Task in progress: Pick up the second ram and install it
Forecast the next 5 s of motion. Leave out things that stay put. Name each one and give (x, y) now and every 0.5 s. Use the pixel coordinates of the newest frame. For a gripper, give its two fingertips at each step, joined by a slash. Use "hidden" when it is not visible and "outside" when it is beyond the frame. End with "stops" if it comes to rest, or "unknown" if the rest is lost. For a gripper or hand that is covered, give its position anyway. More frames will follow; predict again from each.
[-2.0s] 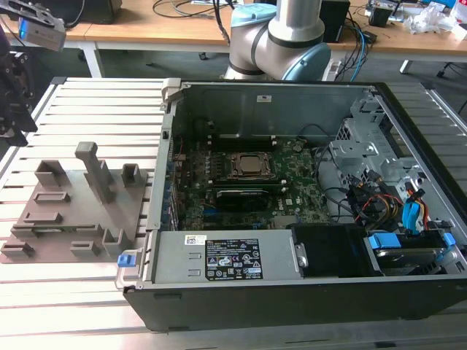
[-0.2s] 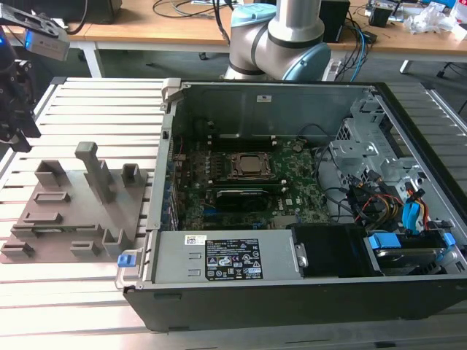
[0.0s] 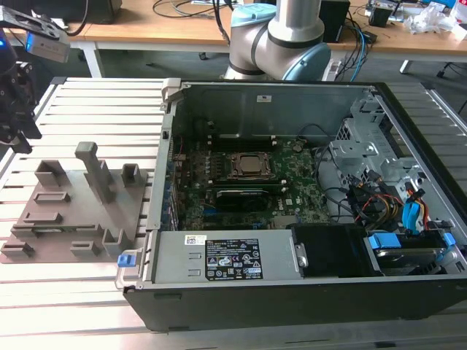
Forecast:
gripper: (33, 151)/(25, 164) (34, 153)/(26, 166) (35, 156)/(28, 169) (37, 158)/(29, 171) (37, 159)/(30, 172) (38, 161)/(31, 174) (39, 162)/(32, 176) (40, 164)/(33, 177) (41, 166)/(34, 179) (42, 167)/(35, 180) (43, 169)/(36, 182)

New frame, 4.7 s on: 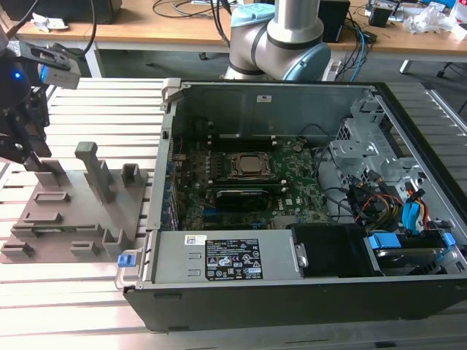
gripper: (43, 168)/(36, 181) (44, 170)/(37, 183) (44, 172)/(38, 185) (45, 174)/(39, 187) (47, 176)/(40, 189) (48, 179)/(42, 192) (49, 180)/(42, 193) (50, 182)/(44, 195) (51, 184)/(45, 197) (52, 187)/(46, 199) (53, 188)/(47, 201)

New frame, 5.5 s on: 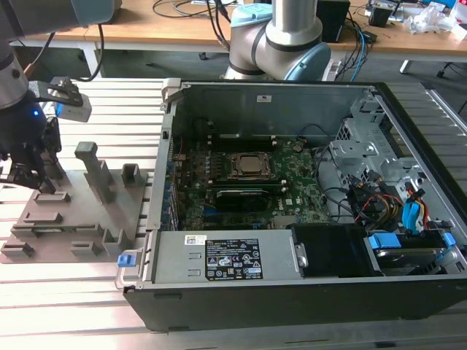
gripper: (54, 190)/(48, 203) (53, 197)/(48, 210) (52, 204)/(46, 217) (52, 210)/(46, 223) (54, 214)/(48, 227) (54, 226)/(48, 240) (57, 230)/(52, 244) (60, 234)/(55, 248) (60, 235)/(55, 249) (58, 240)/(57, 243) (58, 241)/(57, 243)

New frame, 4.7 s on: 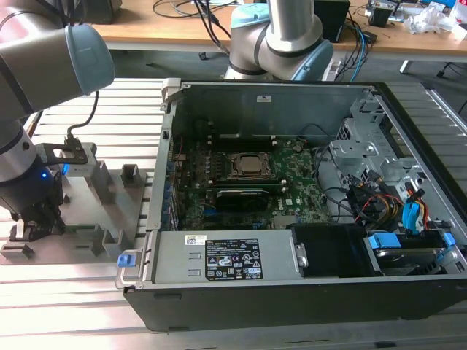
green RAM stick: (56, 230) (56, 230) (56, 229) (55, 229) (54, 227) (52, 225) (50, 223) (49, 221) (46, 218) (43, 213) (40, 209)
gripper: (58, 241)/(57, 243) (58, 241)/(57, 243) (58, 241)/(57, 243) (57, 240)/(57, 242) (56, 238)/(55, 240) (54, 236)/(54, 238) (54, 235)/(53, 237) (52, 233)/(52, 235) (51, 230)/(50, 232) (47, 225)/(46, 228) (43, 221)/(43, 223)

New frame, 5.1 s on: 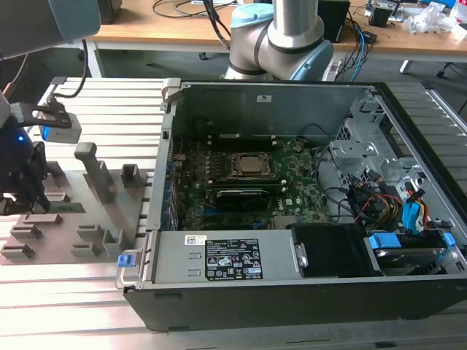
green RAM stick: (39, 208) (36, 204) (34, 200) (30, 195) (27, 190) (24, 185) (20, 180) (16, 174) (10, 166) (4, 159) (1, 151)
gripper: (43, 220)/(42, 222) (41, 217)/(40, 219) (38, 213)/(37, 215) (35, 210)/(34, 212) (32, 205)/(31, 208) (29, 201)/(28, 203) (26, 197)/(25, 199) (19, 187)/(18, 189) (14, 180)/(13, 182) (9, 174)/(8, 176) (4, 167)/(3, 169)

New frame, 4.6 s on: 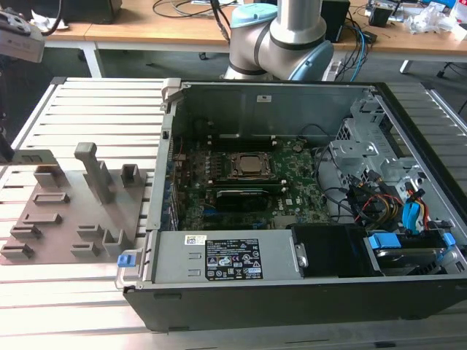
green RAM stick: (3, 157) (1, 149) (0, 144) (5, 144) (17, 144) (41, 144) (66, 144) (90, 144) (107, 144) (123, 144) (136, 144)
gripper: (8, 173)/(7, 175) (2, 165)/(1, 167) outside (9, 160)/(8, 163) (28, 160)/(27, 162) (50, 159)/(49, 162) (76, 159)/(75, 161) (93, 158)/(92, 160) (111, 157)/(111, 159) (128, 157)/(127, 159) (142, 156)/(141, 158)

